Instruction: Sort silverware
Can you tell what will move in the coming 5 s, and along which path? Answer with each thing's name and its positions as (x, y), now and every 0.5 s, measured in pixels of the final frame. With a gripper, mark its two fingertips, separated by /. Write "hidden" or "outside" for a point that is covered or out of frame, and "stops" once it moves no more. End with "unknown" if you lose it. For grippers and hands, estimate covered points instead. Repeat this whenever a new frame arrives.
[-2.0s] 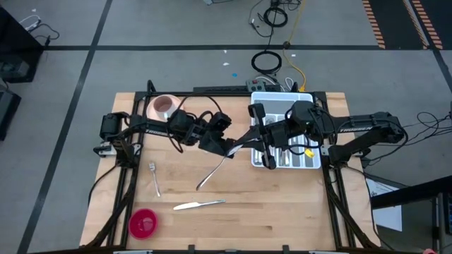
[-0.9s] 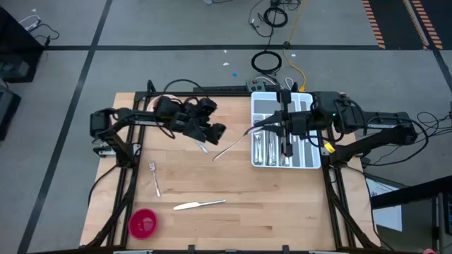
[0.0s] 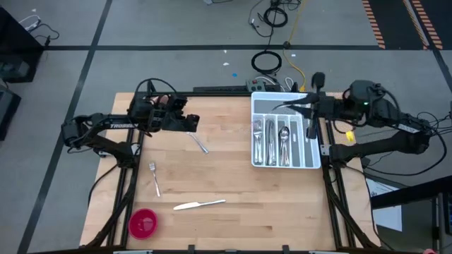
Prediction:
silver spoon: (266, 115) (285, 110) (288, 120) (292, 131) (291, 136) (290, 142) (283, 142) stops
robot's right gripper: (283, 103)/(283, 103) (306, 100)/(306, 100) (308, 110)/(308, 110) (303, 118)/(303, 118) (300, 125)/(300, 125) (293, 126)/(293, 126) (286, 126)/(286, 126) (284, 127)/(284, 127) stops

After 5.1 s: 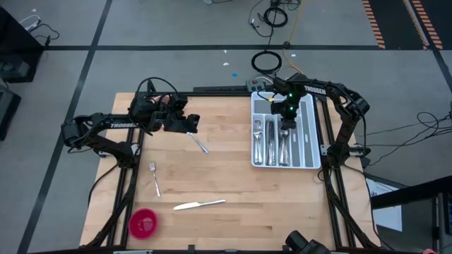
silver fork: (197, 141) (197, 141) (197, 141) (197, 141) (197, 141) (197, 141) (197, 141) (197, 141) (198, 140) (208, 137) (230, 130)
robot's left gripper: (197, 133)/(187, 133) (196, 134)/(186, 134) (204, 137)/(197, 137) (204, 140)/(204, 145) (188, 125)/(187, 134) (194, 121)/(192, 130) (196, 132)/(190, 138) (198, 137)/(194, 141) (195, 141)/(195, 141) (206, 135)/(205, 135) (230, 125)/(229, 125)
robot's right gripper: (284, 130)/(284, 128) (286, 131)/(286, 128) (290, 112)/(291, 107) (293, 90)/(294, 85) (292, 90)/(293, 84) (291, 90)/(293, 85) (291, 91)/(293, 86) (292, 92)/(294, 87) (291, 92)/(294, 87) (284, 95)/(286, 91) (287, 100)/(289, 95)

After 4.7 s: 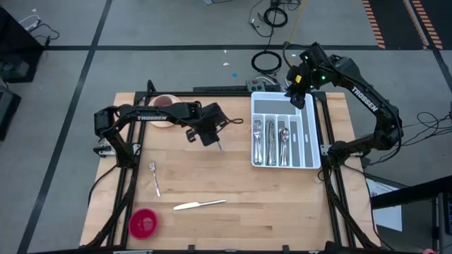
silver fork: (215, 135) (239, 126) (257, 130) (258, 138) (258, 143) stops
robot's left gripper: (214, 132)/(214, 132) (239, 121)/(239, 121) (258, 125)/(258, 126) (258, 136)/(258, 136) (257, 141)/(257, 141) (258, 144)/(257, 144) (259, 144)/(257, 145) (263, 122)/(262, 123) (189, 100)/(191, 101) (169, 149)/(171, 149) (153, 168)/(154, 168)
robot's right gripper: (284, 95)/(286, 91) (288, 100)/(289, 96) (288, 100)/(289, 96) (287, 101)/(288, 97) (286, 102)/(287, 98) (286, 102)/(287, 97) (285, 105)/(286, 101) (285, 106)/(286, 101) (282, 101)/(283, 96) (281, 99)/(282, 95) (279, 96)/(280, 92)

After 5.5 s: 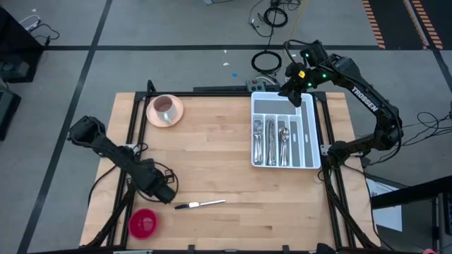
silver fork: hidden hidden (155, 178) (155, 177) (159, 173) (179, 155) (200, 138) (217, 127) (219, 138) (220, 146) (220, 145)
robot's left gripper: (151, 180)/(153, 180) (154, 171)/(158, 170) (148, 171)/(155, 169) (151, 169)/(156, 168) (156, 168)/(156, 168) (182, 158)/(182, 158) (208, 127)/(208, 127) (219, 123)/(219, 123) (223, 137)/(223, 137) (225, 141)/(225, 141) (225, 142)/(225, 142)
robot's right gripper: (278, 94)/(279, 90) (277, 94)/(279, 90) (277, 93)/(278, 89) (277, 93)/(278, 89) (277, 93)/(278, 89) (276, 92)/(278, 88) (268, 96)/(267, 92) (257, 99)/(254, 94) (248, 121)/(244, 115) (235, 132)/(232, 127) (233, 131)/(230, 126)

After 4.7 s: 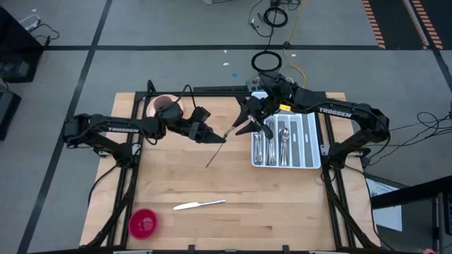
silver fork: (220, 146) (220, 145) (221, 144) (222, 144) (239, 144) (258, 143) stops
robot's left gripper: (225, 141)/(225, 141) (225, 140)/(225, 140) (225, 139)/(225, 139) (227, 136)/(225, 137) (223, 138)/(223, 139) (209, 139)/(214, 140) stops
robot's right gripper: (235, 133)/(231, 128) (233, 130)/(229, 125) (230, 127)/(230, 127) (229, 126)/(229, 126) (246, 130)/(246, 130) (261, 126)/(261, 126) (261, 124)/(261, 124) (260, 124)/(260, 124) (260, 126)/(260, 126) (260, 124)/(260, 123) (264, 125)/(264, 122)

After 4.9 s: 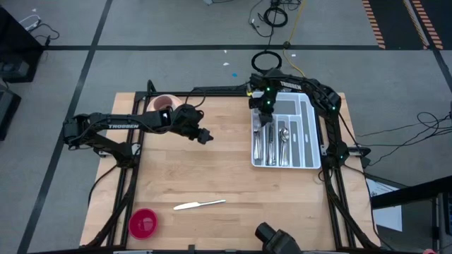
silver table knife: (198, 205) (198, 205) (198, 205) (198, 205) (198, 205) (198, 205) (199, 204) (199, 202) (200, 200) (202, 197) (203, 196)
robot's left gripper: (208, 136)/(213, 138) (194, 146)/(196, 153) (196, 157)/(199, 165) (199, 178)/(201, 187) (199, 190)/(200, 199) (201, 196)/(202, 205) (202, 199)/(203, 207) (200, 204)/(200, 205) (207, 198)/(207, 198) (204, 187)/(204, 187) (190, 177)/(190, 178)
robot's right gripper: (262, 127)/(262, 124) (269, 113)/(269, 107) (271, 102)/(272, 95) (269, 111)/(269, 103) (266, 118)/(266, 110) (267, 122)/(267, 114) (267, 122)/(268, 115) (267, 123)/(268, 115) (271, 125)/(272, 117) (276, 127)/(277, 119) (238, 162)/(240, 154)

